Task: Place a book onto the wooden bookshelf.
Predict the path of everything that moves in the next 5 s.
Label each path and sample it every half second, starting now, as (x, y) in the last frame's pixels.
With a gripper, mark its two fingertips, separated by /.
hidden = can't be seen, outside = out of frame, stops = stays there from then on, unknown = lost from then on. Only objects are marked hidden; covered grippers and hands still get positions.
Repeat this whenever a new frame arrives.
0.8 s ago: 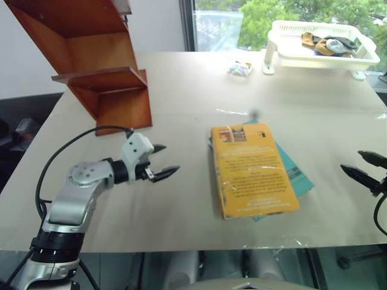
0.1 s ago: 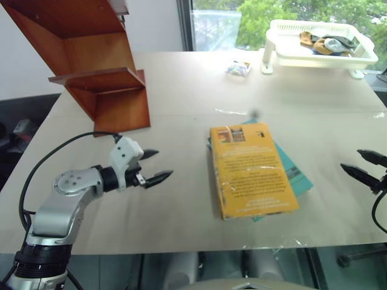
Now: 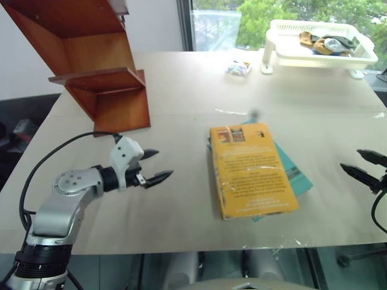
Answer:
yellow paperback book: (249, 169) (249, 169) (249, 169) (245, 170) (241, 171) (241, 172) (241, 172) (241, 172) (241, 172) (247, 167) (261, 96)
left gripper: (159, 152)/(174, 171) (154, 150)/(162, 176) (148, 159)/(149, 189) (152, 159)/(154, 188) (156, 159)/(159, 187) (174, 167)/(175, 189) (198, 169)/(196, 184) (218, 172)/(214, 181) (220, 174)/(216, 182) (224, 168)/(221, 175) (232, 110)/(228, 117)
right gripper: (356, 150)/(340, 164) (325, 146)/(314, 161) (294, 152)/(285, 172) (281, 150)/(273, 171) (267, 148)/(260, 171) (287, 150)/(282, 176) (313, 160)/(313, 190) (336, 167)/(341, 207) (340, 142)/(345, 188) (338, 148)/(344, 191) (351, 136)/(353, 175)

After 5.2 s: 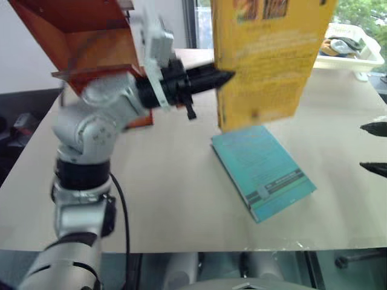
yellow paperback book: (269, 50) (261, 12) (172, 17) (92, 45) (80, 49) (91, 55) (89, 55) (82, 55) (82, 55) (82, 55) (91, 54)
left gripper: (235, 73)/(231, 79) (206, 8)/(215, 29) (141, 13)/(150, 26) (85, 41)/(90, 54) (74, 44)/(79, 59) (82, 46)/(83, 62) (81, 44)/(81, 66) (67, 40)/(64, 70) (45, 36)/(42, 67) (24, 33)/(21, 64) (38, 33)/(39, 62)
right gripper: (360, 127)/(359, 164) (359, 115)/(356, 149) (357, 97)/(355, 130) (356, 73)/(355, 105) (358, 62)/(365, 95) (358, 66)/(365, 100) (359, 68)/(365, 100) (359, 70)/(364, 102) (358, 72)/(363, 104) stops

